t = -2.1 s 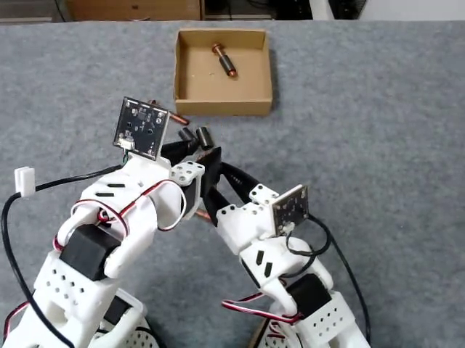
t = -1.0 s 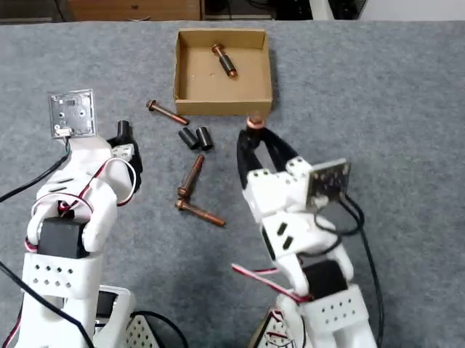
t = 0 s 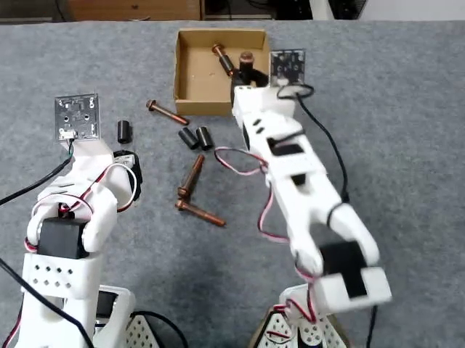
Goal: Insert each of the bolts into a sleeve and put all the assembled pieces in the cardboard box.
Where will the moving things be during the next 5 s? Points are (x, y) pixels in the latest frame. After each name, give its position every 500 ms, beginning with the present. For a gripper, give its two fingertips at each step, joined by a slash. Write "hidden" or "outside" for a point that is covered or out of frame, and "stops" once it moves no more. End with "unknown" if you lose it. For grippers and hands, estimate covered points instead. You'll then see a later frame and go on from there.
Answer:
copper bolt with black sleeve: (225, 61) (225, 61) (224, 61) (214, 64) (197, 69) stops
copper bolt with black sleeve: (246, 67) (238, 60) (231, 54) hidden hidden hidden hidden (248, 86) stops
left gripper: (120, 152)/(130, 153) (120, 152)/(130, 153) (120, 152)/(130, 153) (115, 152)/(129, 151) (101, 153)/(122, 148) (85, 158)/(106, 154) (69, 164)/(90, 159) (57, 168)/(77, 164) stops
right gripper: (237, 73)/(254, 73) (229, 65)/(245, 64) (224, 60)/(239, 59) (227, 70)/(246, 69) (227, 81)/(251, 79) (214, 102)/(237, 95) (201, 124)/(222, 112) (190, 141)/(210, 125) (186, 142)/(208, 129) stops

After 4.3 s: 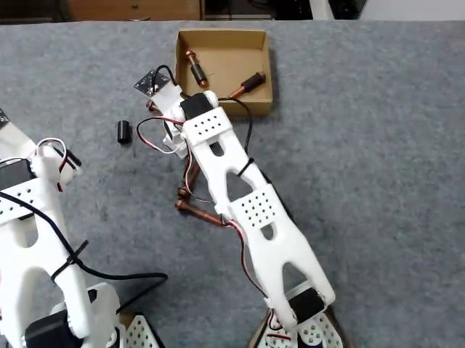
left gripper: (57, 168)/(77, 164) (57, 168)/(77, 164) (57, 168)/(77, 164) (57, 168)/(77, 164) (57, 169)/(77, 164) (58, 169)/(78, 166) (59, 170)/(80, 167) (74, 157)/(96, 151) (109, 122)/(135, 107) (132, 118)/(154, 100) (141, 120)/(159, 102)
right gripper: (185, 143)/(207, 130) (185, 144)/(207, 130) (186, 145)/(208, 130) (187, 146)/(208, 131) (190, 147)/(208, 134) (194, 147)/(209, 136) (198, 145)/(211, 137) (224, 118)/(236, 112) (279, 74)/(294, 70) (309, 63)/(323, 60) (321, 62)/(335, 59)

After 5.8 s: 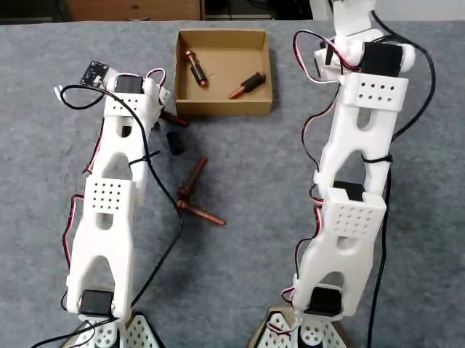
copper bolt: (166, 115) (164, 123) (149, 129) (135, 98) (100, 118) (71, 129) (62, 123) (53, 101) (147, 91) (193, 107) (215, 114)
black sleeve: (174, 143) (175, 144) (169, 160) (169, 157) (169, 157) (169, 157) (169, 157) (169, 157) (169, 157) hidden hidden
black sleeve: hidden hidden (331, 31) (331, 43) (303, 140) (262, 190) (219, 183) (208, 167) (209, 165) (215, 164) (217, 161)
left gripper: (150, 121)/(161, 105) (151, 123)/(159, 114) (139, 122)/(148, 116) (126, 86)/(136, 82) (92, 114)/(105, 111) (61, 130)/(79, 127) (52, 126)/(71, 121) (43, 104)/(63, 98) (137, 94)/(157, 92) (183, 108)/(201, 110) (206, 114)/(223, 117)
right gripper: (331, 59)/(345, 57) (331, 59)/(346, 57) (325, 43)/(341, 39) (319, 65)/(341, 55) (294, 155)/(315, 146) (253, 201)/(273, 191) (212, 191)/(229, 181) (200, 176)/(217, 165) (201, 174)/(219, 165) (207, 172)/(224, 164) (209, 170)/(226, 162)

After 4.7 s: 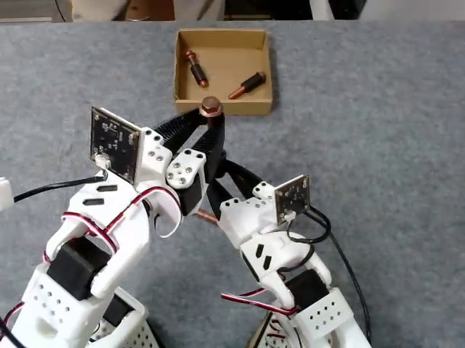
copper bolt: (211, 114) (218, 115) (221, 116) (212, 107) (212, 121) (212, 136) (212, 146) (213, 155) (214, 164) (217, 156) (221, 145)
black sleeve: (218, 163) (216, 160) (217, 160) (217, 160) (217, 160) (217, 160) (220, 157) (225, 151) (231, 145) (236, 127) (242, 107)
left gripper: (201, 114)/(219, 117) (209, 115)/(225, 117) (211, 116)/(228, 119) (203, 107)/(219, 108) (203, 120)/(221, 121) (202, 133)/(222, 135) (185, 134)/(203, 135) (157, 127)/(170, 128) (128, 120)/(138, 120) (113, 130)/(122, 131) (102, 145)/(110, 145)
right gripper: (209, 172)/(226, 164) (209, 169)/(225, 161) (209, 169)/(226, 161) (209, 169)/(225, 160) (209, 169)/(225, 160) (209, 169)/(225, 160) (213, 165)/(228, 156) (219, 158)/(234, 150) (225, 151)/(239, 144) (229, 132)/(245, 127) (232, 110)/(251, 107)

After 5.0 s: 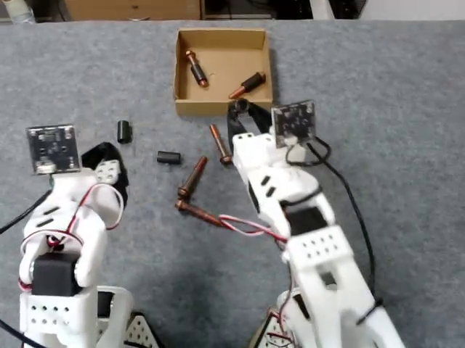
black sleeve: (242, 107) (245, 84) (243, 60) (235, 62) (242, 62) hidden hidden hidden hidden hidden hidden
left gripper: (102, 145)/(110, 145) (82, 146)/(90, 147) (84, 150)/(92, 151) (84, 152)/(93, 152) (84, 152)/(93, 152) (86, 152)/(94, 152) (96, 159)/(114, 157) (132, 172)/(157, 171) (166, 172)/(190, 170) (195, 165)/(221, 161) (185, 156)/(208, 154)
right gripper: (232, 110)/(251, 107) (236, 87)/(254, 85) (234, 65)/(251, 62) (227, 66)/(244, 63) (234, 69)/(250, 66) (254, 68)/(270, 65) (264, 92)/(279, 88) (280, 135)/(295, 129) (306, 188)/(322, 183) (318, 199)/(333, 194) (316, 202)/(331, 196)

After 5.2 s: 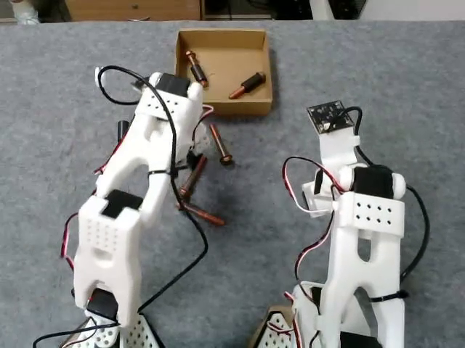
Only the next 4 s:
copper bolt: (200, 212) (200, 212) (200, 213) (188, 209) (167, 202) (152, 195) (155, 194) (158, 192) (159, 192)
left gripper: (173, 161)/(193, 164) (183, 190)/(206, 197) (181, 202)/(199, 200) (173, 202)/(188, 198) (160, 195)/(174, 193) (150, 189)/(162, 188) (149, 186)/(162, 185) (148, 183)/(162, 181) (148, 185)/(167, 184)

